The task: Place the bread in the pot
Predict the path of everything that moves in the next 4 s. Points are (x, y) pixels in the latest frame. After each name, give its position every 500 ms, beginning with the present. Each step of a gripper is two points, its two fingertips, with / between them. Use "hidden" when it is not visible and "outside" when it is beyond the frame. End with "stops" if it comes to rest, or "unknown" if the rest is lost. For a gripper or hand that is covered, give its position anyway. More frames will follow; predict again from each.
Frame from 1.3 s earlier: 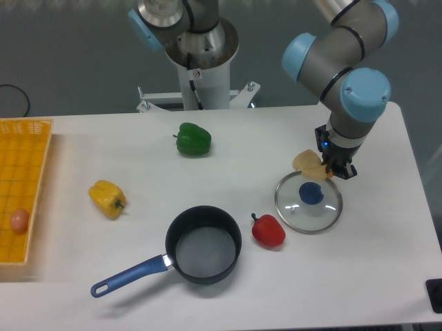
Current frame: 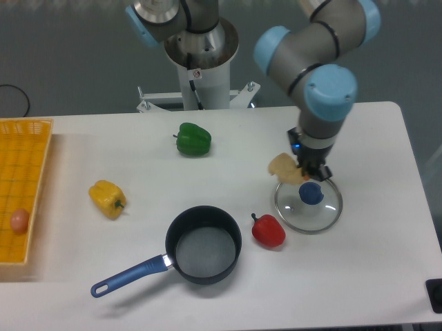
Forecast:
golden bread piece: (287, 169) (242, 187) (220, 214) (208, 234) (208, 247) (208, 251) (202, 248) (198, 244) (198, 244)
gripper: (305, 172)/(302, 167) (259, 190)/(255, 185) (233, 219)/(229, 214) (221, 234)/(217, 230) (226, 249)/(207, 228) (229, 253)/(203, 226) (230, 250)/(205, 223) (252, 239)/(227, 211) (278, 223)/(259, 190)

